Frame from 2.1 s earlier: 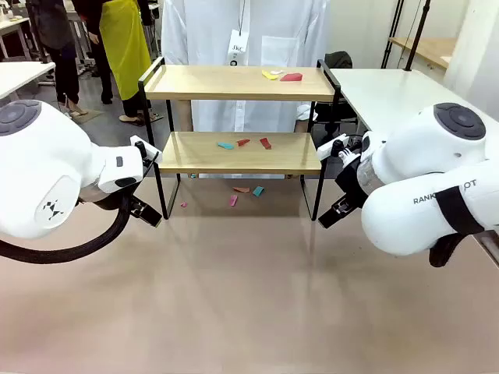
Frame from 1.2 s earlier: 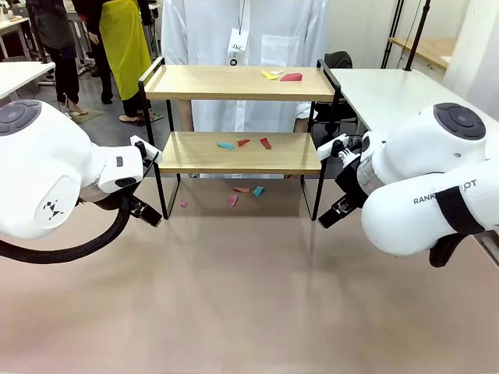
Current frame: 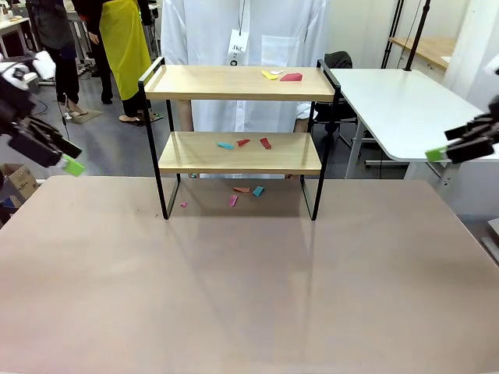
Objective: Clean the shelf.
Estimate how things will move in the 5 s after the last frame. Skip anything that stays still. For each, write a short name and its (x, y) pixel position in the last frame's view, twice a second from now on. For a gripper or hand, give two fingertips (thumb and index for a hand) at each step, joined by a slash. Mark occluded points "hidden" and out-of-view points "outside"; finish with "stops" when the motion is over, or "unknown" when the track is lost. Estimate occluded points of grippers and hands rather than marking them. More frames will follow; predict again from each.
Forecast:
teal microfiber duster: hidden hidden hidden hidden hidden hidden hidden hidden hidden (146, 115) (135, 101)
hand on the left: (198, 166)/(196, 177) (198, 166)/(196, 177) (198, 166)/(196, 177) (198, 166)/(196, 177) (197, 166)/(195, 177) (197, 166)/(195, 177) (197, 166)/(195, 177) (188, 157)/(184, 167) (166, 136)/(158, 144) (144, 115)/(132, 120) (121, 91)/(109, 96)
robot's left gripper: (80, 173)/(79, 155) (67, 173)/(71, 154) (63, 174)/(67, 155) (49, 160)/(58, 142) (43, 154)/(55, 133) (44, 147)/(55, 128) (42, 139)/(53, 119) (38, 134)/(49, 115) stops
robot's right gripper: (445, 137)/(427, 154) (448, 141)/(435, 161) (454, 142)/(441, 160) (462, 141)/(458, 154) (457, 141)/(454, 155) (459, 144)/(459, 159) (464, 134)/(464, 149) stops

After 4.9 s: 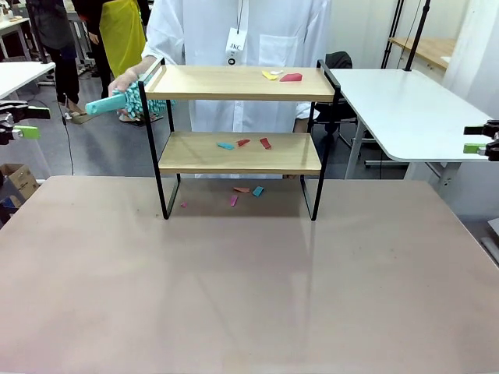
teal microfiber duster: (135, 101) (134, 102) (133, 100) (131, 97) (129, 96) (129, 98) (129, 98) (130, 98) (129, 99) (127, 98) (123, 99)
hand on the left: (121, 90)/(109, 96) (120, 92)/(109, 99) (117, 91)/(106, 98) (115, 90)/(105, 98) (114, 91)/(104, 100) (112, 94)/(103, 103) (113, 94)/(104, 104) (117, 93)/(108, 102) (115, 93)/(106, 102) (113, 93)/(103, 100) (108, 92)/(96, 97)
robot's left gripper: (39, 134)/(49, 114) (39, 134)/(49, 114) (40, 129)/(51, 110) (41, 66)/(40, 59) (62, 53)/(37, 44) (82, 82)/(49, 71) (91, 82)/(56, 72) (110, 111)/(73, 101) (115, 120)/(78, 111) (102, 119)/(101, 119) (102, 118)/(97, 117)

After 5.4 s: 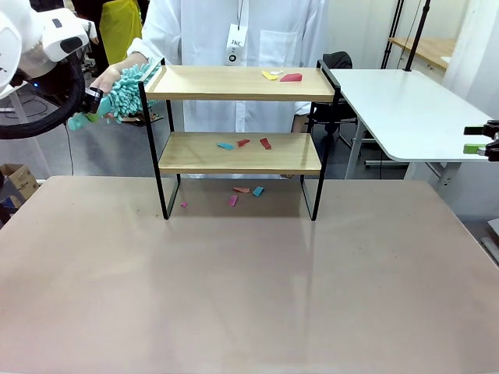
teal microfiber duster: (119, 99) (119, 100) (119, 101) (102, 105) (78, 127) (62, 175) (73, 210) (90, 214) stops
hand on the left: (104, 91)/(91, 95) (131, 125)/(121, 128) (173, 155)/(168, 162) (198, 166)/(196, 176) (199, 166)/(196, 176) (198, 166)/(196, 176) (198, 166)/(196, 176) (198, 166)/(196, 176) (198, 166)/(196, 176) (199, 166)/(196, 176) (202, 163)/(200, 173)
hand on the right: (284, 167)/(282, 177) (284, 167)/(282, 177) (284, 167)/(282, 177) (284, 167)/(282, 177) (284, 167)/(282, 177) (283, 167)/(282, 177) (283, 167)/(281, 177) (283, 167)/(281, 177) (286, 167)/(287, 177) (258, 161)/(255, 172) (240, 167)/(240, 177)
robot's left gripper: (93, 117)/(88, 116) (91, 117)/(86, 116) (93, 120)/(87, 119) (60, 111)/(54, 109) outside outside outside outside stops

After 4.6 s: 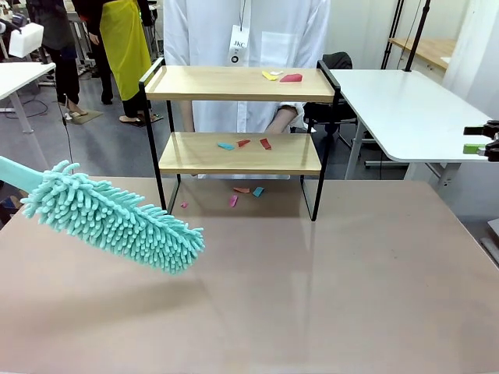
teal microfiber duster: (90, 214) (90, 214) (90, 214) (90, 214) (103, 209) (125, 200) (153, 201) (182, 202) (211, 204) (242, 205) (249, 205)
hand on the left: (200, 166)/(196, 176) (203, 163)/(200, 173) (211, 160)/(208, 171) (213, 160)/(211, 171) (210, 160)/(207, 171) (205, 161)/(202, 171) (203, 163)/(200, 173) (200, 165)/(197, 175) (198, 166)/(196, 176) (198, 166)/(196, 176) outside
hand on the right: (250, 159)/(246, 171) (238, 168)/(238, 178) (233, 172)/(235, 182) (233, 172)/(235, 182) (233, 172)/(235, 182) (233, 172)/(235, 182) (252, 170)/(253, 180) (272, 168)/(271, 178) (287, 167)/(286, 177) stops
robot's left gripper: outside outside outside outside outside (6, 170)/(8, 166) (85, 195)/(84, 191) (125, 206)/(123, 203) (139, 209)/(137, 206) (197, 215)/(193, 212) (218, 219)/(213, 217)

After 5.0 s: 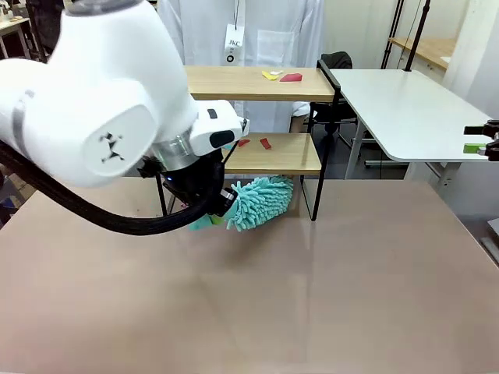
teal microfiber duster: (249, 205) (258, 204) (268, 202) (276, 201) (283, 201) (287, 202) (290, 206) (289, 211) (284, 212) (278, 214) (263, 216)
robot's left gripper: (218, 219)/(213, 217) (239, 218)/(234, 216) (243, 221)/(238, 220) (258, 220)/(253, 219) (270, 227)/(264, 226) (275, 230)/(270, 229) (281, 236)/(275, 235) (286, 242)/(280, 242) (283, 245)/(277, 245) (273, 245)/(268, 245) (258, 249)/(252, 249)

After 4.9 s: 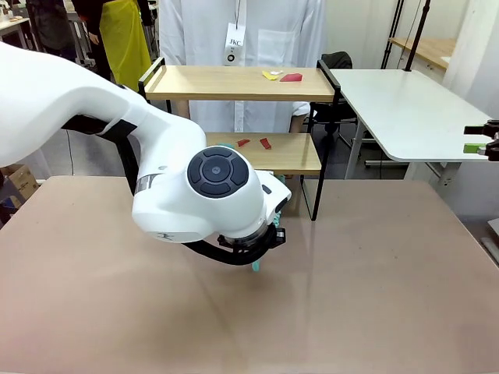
teal microfiber duster: (266, 216) (252, 214) (236, 214) (216, 216) (198, 214) (186, 208) (185, 206) (186, 206) (202, 202) (223, 199) (240, 201)
robot's left gripper: (261, 248)/(256, 248) (246, 246)/(241, 246) (231, 246)/(226, 247) (211, 249)/(205, 249) (190, 247)/(184, 248) (173, 239)/(168, 239) (169, 236)/(164, 236) (169, 237)/(163, 237) (182, 224)/(176, 224) (207, 221)/(201, 220) (220, 223)/(215, 221)

